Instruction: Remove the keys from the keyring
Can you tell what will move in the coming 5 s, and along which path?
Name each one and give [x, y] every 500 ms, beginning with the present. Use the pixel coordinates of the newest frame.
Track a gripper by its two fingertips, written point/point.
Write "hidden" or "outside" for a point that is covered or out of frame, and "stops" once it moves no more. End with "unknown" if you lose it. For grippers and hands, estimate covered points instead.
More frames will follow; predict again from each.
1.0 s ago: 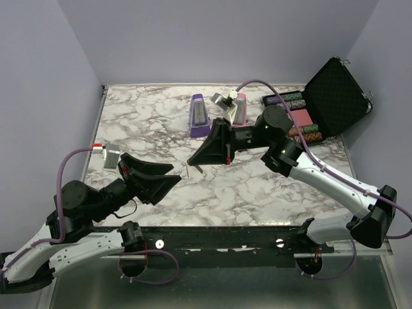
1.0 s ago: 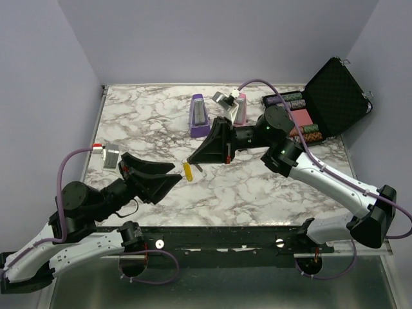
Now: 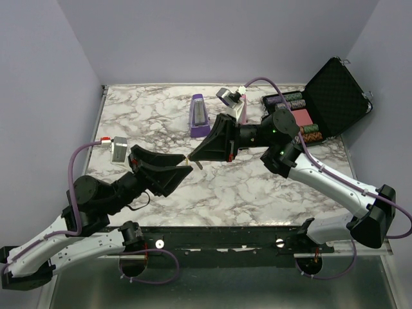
yellow key tag with ring: [187, 167] [190, 168] [189, 169] [187, 170] [178, 177] [178, 184] [183, 177] [182, 176] [178, 177] [176, 180] [178, 188]
small silver key: [198, 164] [198, 164] [198, 165] [198, 165] [199, 172] [199, 173] [203, 163] [204, 156] [200, 157] [195, 157] [195, 159]
robot's left gripper: [185, 156]/[191, 166] [184, 156]/[187, 162] [189, 158]/[190, 160] [188, 159]/[188, 159] [184, 168]/[184, 168] [184, 176]/[184, 176] [194, 170]/[194, 170] [185, 167]/[185, 167] [181, 169]/[181, 169] [177, 169]/[177, 169] [172, 169]/[181, 169]
robot's right gripper: [190, 156]/[190, 156] [190, 156]/[190, 156] [190, 156]/[190, 156] [190, 156]/[190, 156] [190, 164]/[190, 164] [190, 166]/[190, 166] [194, 154]/[194, 154] [206, 147]/[206, 147] [200, 156]/[200, 156] [196, 153]/[196, 153] [191, 153]/[201, 155]

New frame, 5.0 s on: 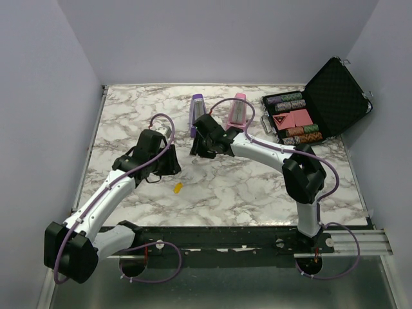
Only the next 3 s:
robot's left gripper: [172, 169]/[181, 169] [166, 168]/[184, 168] [153, 169]/[173, 169] [147, 171]/[167, 173] stops
robot's right gripper: [191, 153]/[200, 155] [186, 155]/[204, 158] [182, 154]/[201, 157] [178, 152]/[195, 154] [188, 147]/[201, 148] [209, 140]/[220, 143] [213, 139]/[224, 142]

